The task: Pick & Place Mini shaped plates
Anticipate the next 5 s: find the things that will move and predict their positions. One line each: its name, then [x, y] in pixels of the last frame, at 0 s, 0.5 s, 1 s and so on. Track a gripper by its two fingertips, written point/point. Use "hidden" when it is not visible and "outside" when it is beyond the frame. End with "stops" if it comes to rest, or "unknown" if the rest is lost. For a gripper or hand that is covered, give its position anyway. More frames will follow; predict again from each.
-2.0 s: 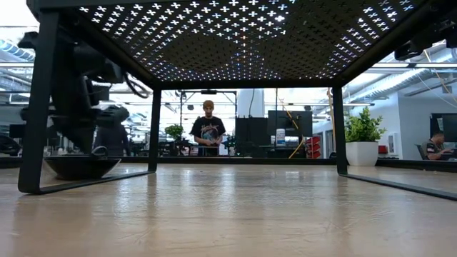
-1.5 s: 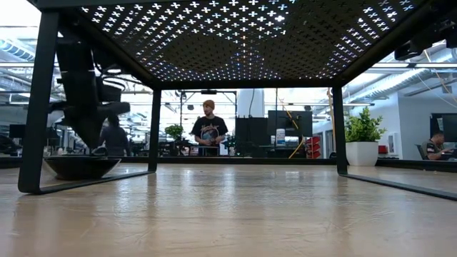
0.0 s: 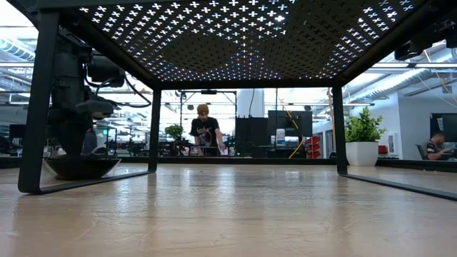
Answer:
small black plate: [82, 168] [82, 168] [81, 168] [81, 168] [81, 168] [81, 168] [81, 168] [81, 168] [77, 168] [51, 168] [47, 168]
black perforated metal shelf: [241, 70] [241, 70] [241, 70] [241, 70] [241, 70] [241, 70] [241, 70] [241, 70] [256, 70] stops
left gripper: [73, 162]/[77, 161] [102, 113]/[106, 113] [131, 63]/[136, 65] [163, 46]/[168, 48] [196, 36]/[201, 39] [189, 35]/[202, 39] [179, 26]/[197, 31] [107, 44]/[136, 50] [47, 148]/[91, 146] [39, 164]/[59, 161] [30, 161]/[49, 160]

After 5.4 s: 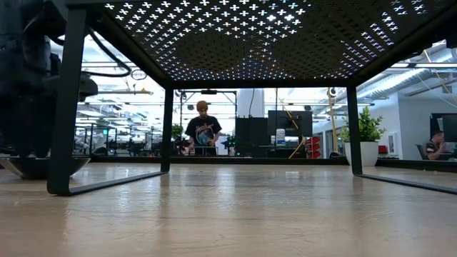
left gripper: [24, 158]/[41, 158] [19, 159]/[37, 159] [20, 163]/[34, 162] [24, 168]/[34, 166] [24, 156]/[31, 154] [104, 41]/[110, 43] [168, 24]/[174, 26] [192, 30]/[197, 32] [201, 33]/[207, 35] [199, 32]/[209, 36] [191, 25]/[205, 31]

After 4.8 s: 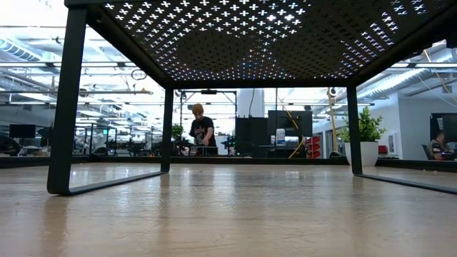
left gripper: [196, 30]/[211, 36] [184, 18]/[197, 24] [164, 15]/[175, 20] [133, 26]/[140, 28] [102, 36]/[105, 36] [111, 54]/[111, 48] stops

